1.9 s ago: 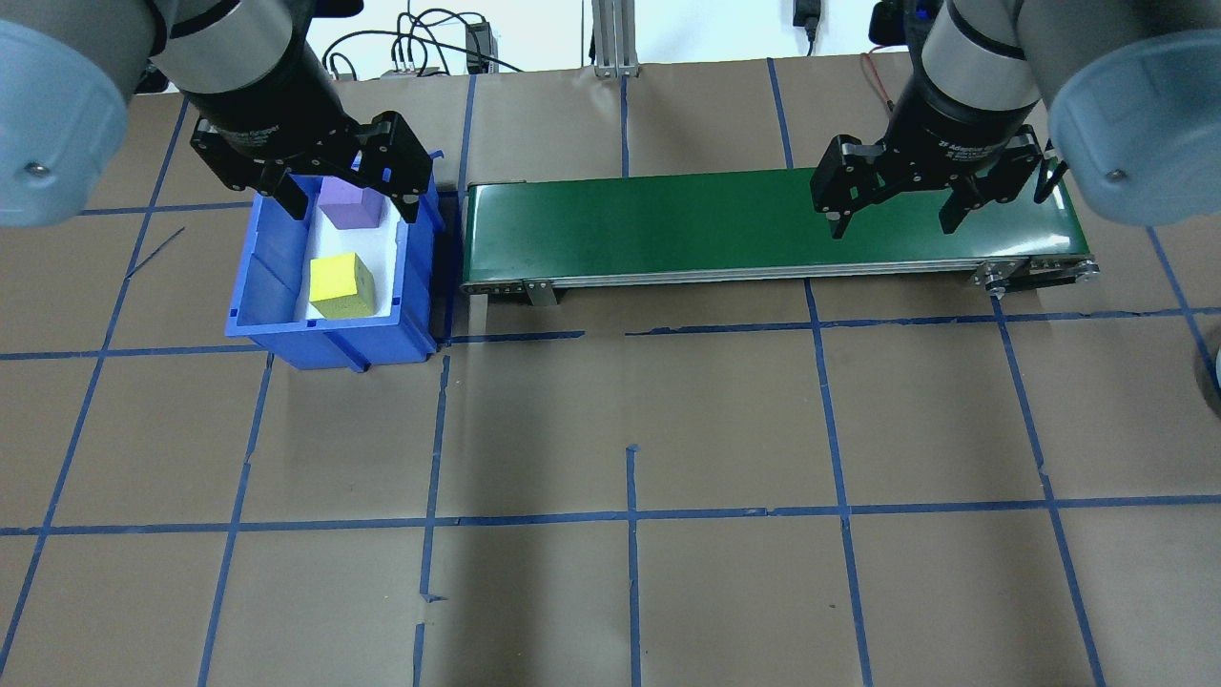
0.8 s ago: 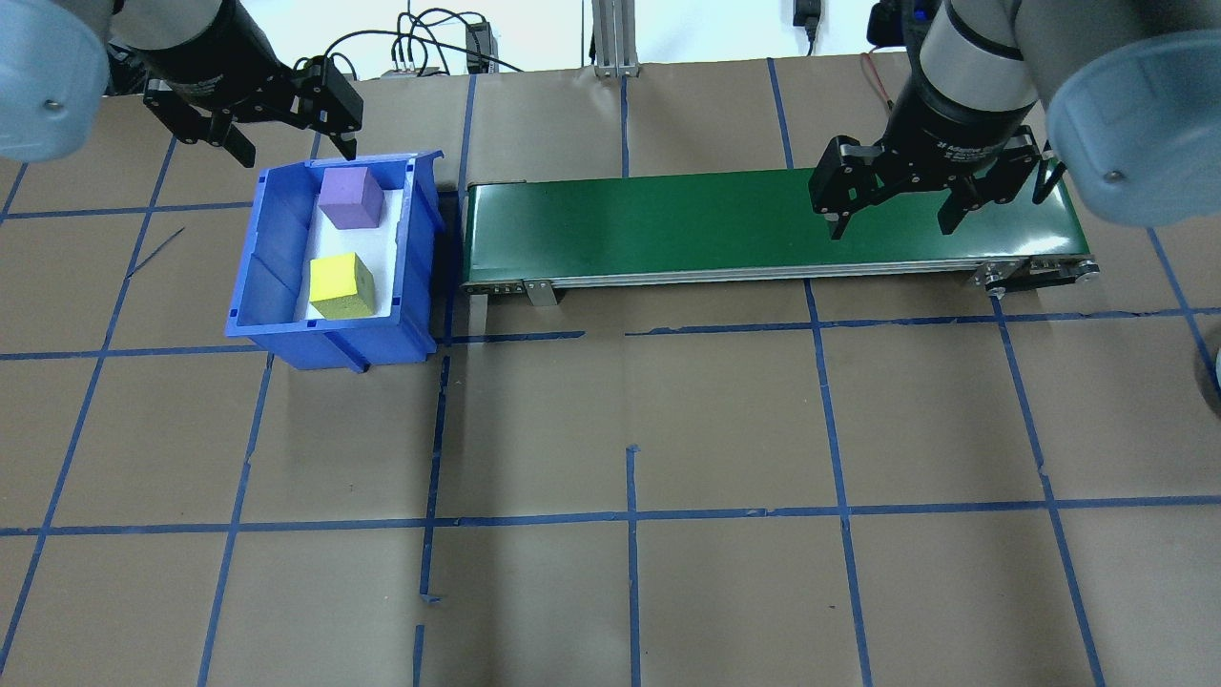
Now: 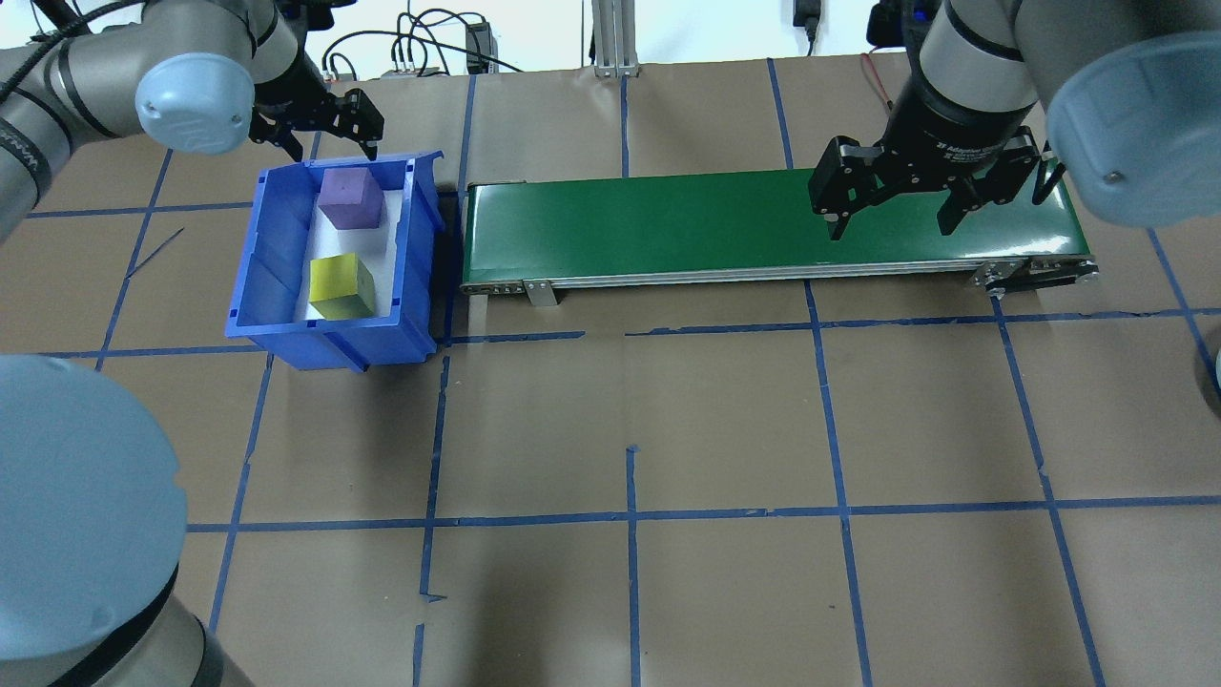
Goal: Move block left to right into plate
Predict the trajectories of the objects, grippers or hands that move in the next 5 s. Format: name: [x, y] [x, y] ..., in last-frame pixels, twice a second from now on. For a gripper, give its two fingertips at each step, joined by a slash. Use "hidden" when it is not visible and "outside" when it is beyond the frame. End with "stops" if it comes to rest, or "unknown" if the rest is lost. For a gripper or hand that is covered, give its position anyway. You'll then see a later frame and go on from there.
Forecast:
purple block: [349, 198] [349, 198] [349, 198] [349, 198] [329, 167] [355, 153] [485, 201] [524, 214] [551, 216] [576, 214] [599, 214]
left gripper: [300, 158]/[374, 156] [307, 178]/[377, 175] [317, 189]/[384, 186] [318, 196]/[385, 196] [297, 164]/[362, 165] [316, 149]/[391, 153] [451, 194]/[516, 200] [492, 205]/[556, 209] [457, 169]/[533, 170] [360, 162]/[440, 158] [291, 190]/[371, 187]

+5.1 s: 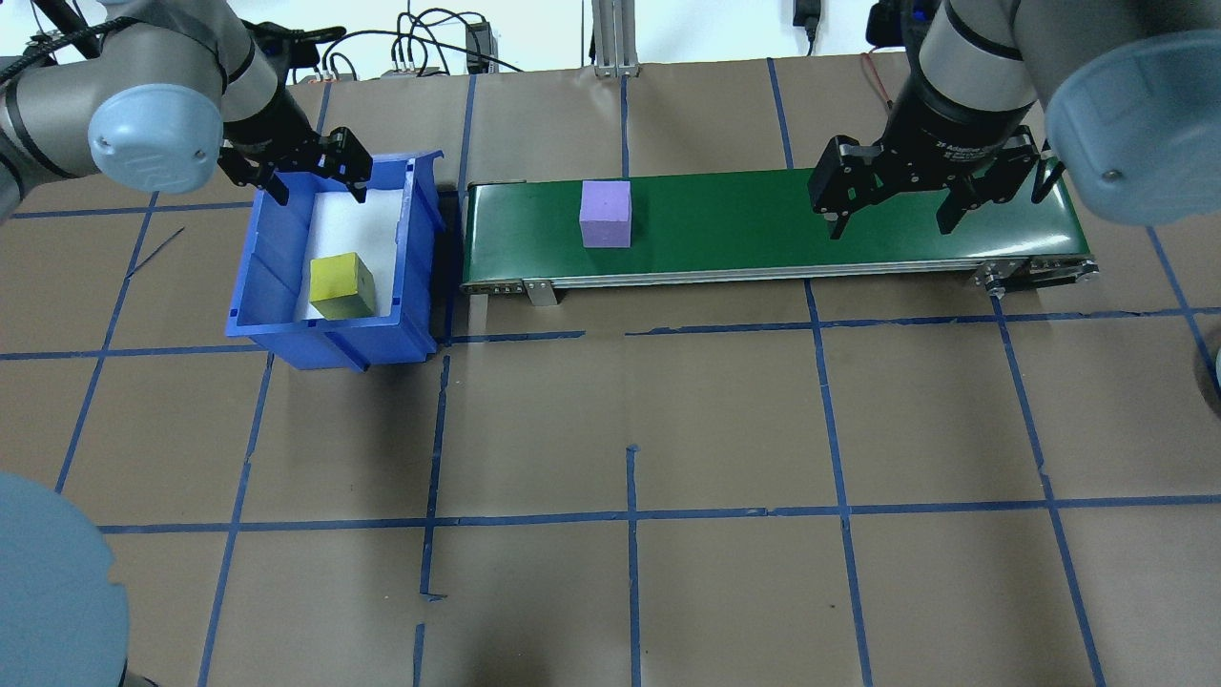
purple block: [605, 214] [634, 212] [659, 211] [685, 210] [709, 210] [737, 208] [763, 206] [791, 205] [817, 204] [843, 202] [869, 202]
yellow block: [342, 286] [342, 286] [343, 286] [341, 272] [335, 213] [438, 172] [507, 211] [528, 211] [557, 212] [581, 212] [607, 209]
left gripper: [282, 200]/[363, 198] [293, 250]/[369, 250] [309, 278]/[378, 279] [307, 270]/[371, 280] [298, 211]/[364, 220] [400, 170]/[468, 180] [472, 210]/[535, 219] [478, 200]/[546, 206] [453, 182]/[538, 178] [389, 184]/[491, 180] [352, 218]/[457, 214]
right gripper: [836, 237]/[946, 231] [836, 237]/[946, 231] [836, 231]/[946, 226] [856, 208]/[960, 207] [930, 161]/[1022, 171] [971, 151]/[1045, 166] [950, 178]/[1016, 192] [933, 187]/[996, 202] [929, 185]/[992, 200] stops

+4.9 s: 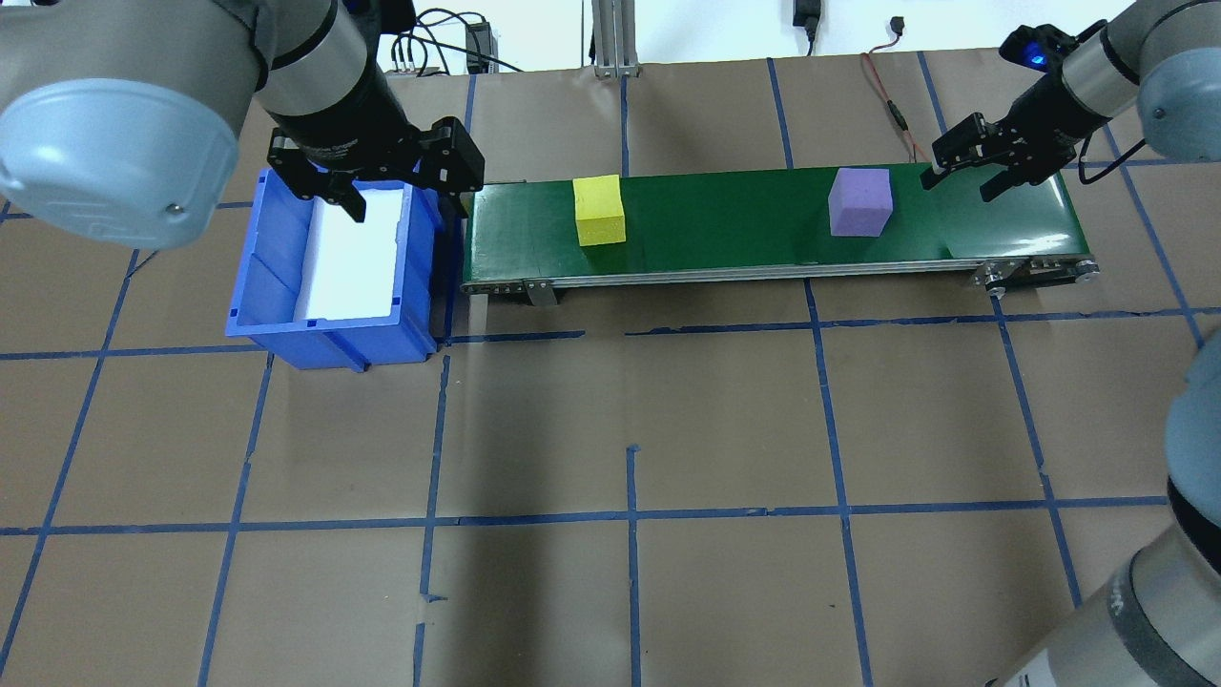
purple block: [860, 202] [888, 201] [914, 200] [941, 199] [965, 198] [1005, 193] [1130, 224] hidden hidden hidden hidden
yellow block: [599, 210] [625, 208] [650, 208] [678, 206] [704, 206] [731, 205] [759, 203] [783, 202] [808, 200] [834, 200] [861, 198]
left gripper: [361, 219]/[464, 216] [333, 216]/[441, 211] [325, 209]/[432, 204] [308, 201]/[417, 197] [283, 199]/[393, 200] [300, 200]/[409, 197] stops
right gripper: [925, 185]/[986, 198] [925, 187]/[985, 200] [925, 185]/[984, 199] [920, 187]/[981, 204] [936, 200]/[999, 212] [979, 201]/[1039, 193] [1109, 233]/[1164, 219] outside outside outside outside

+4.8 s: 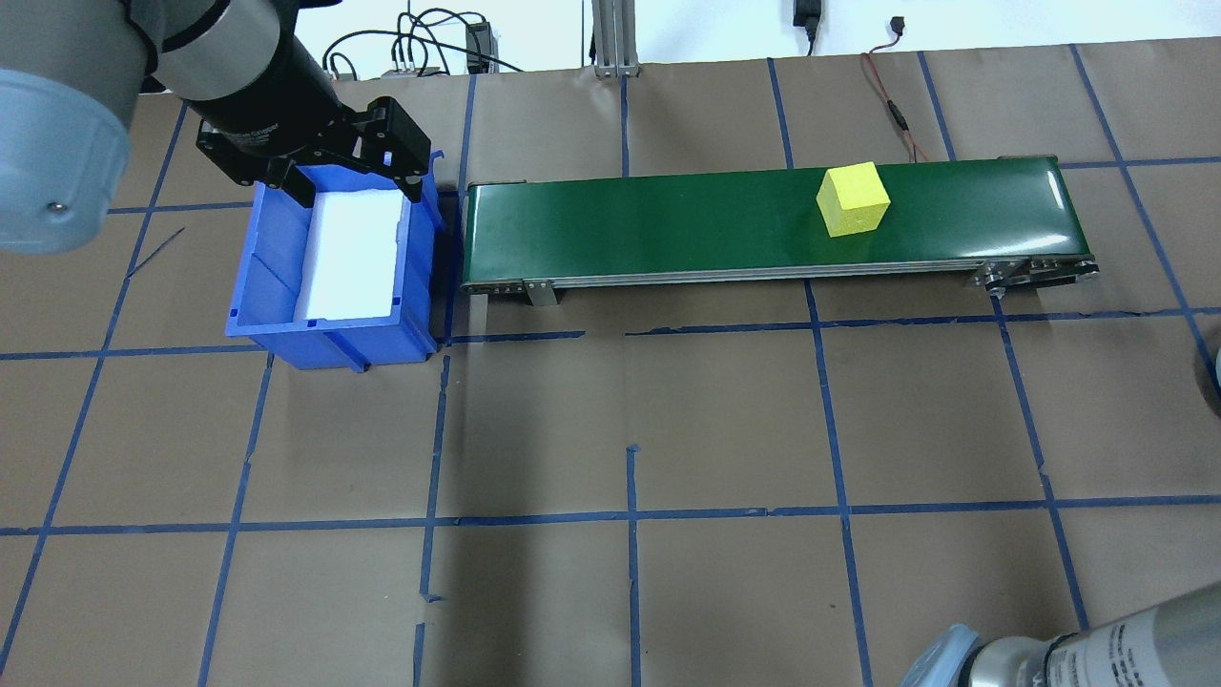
yellow block: [853, 198] [879, 197] [906, 197] [933, 196] [961, 195] [994, 196] [1143, 257] hidden hidden hidden hidden
right gripper: outside outside [979, 186]/[1047, 193] [939, 176]/[1001, 184] [931, 186]/[997, 184] [962, 203]/[1030, 185] [1121, 266]/[1160, 248] outside outside outside outside

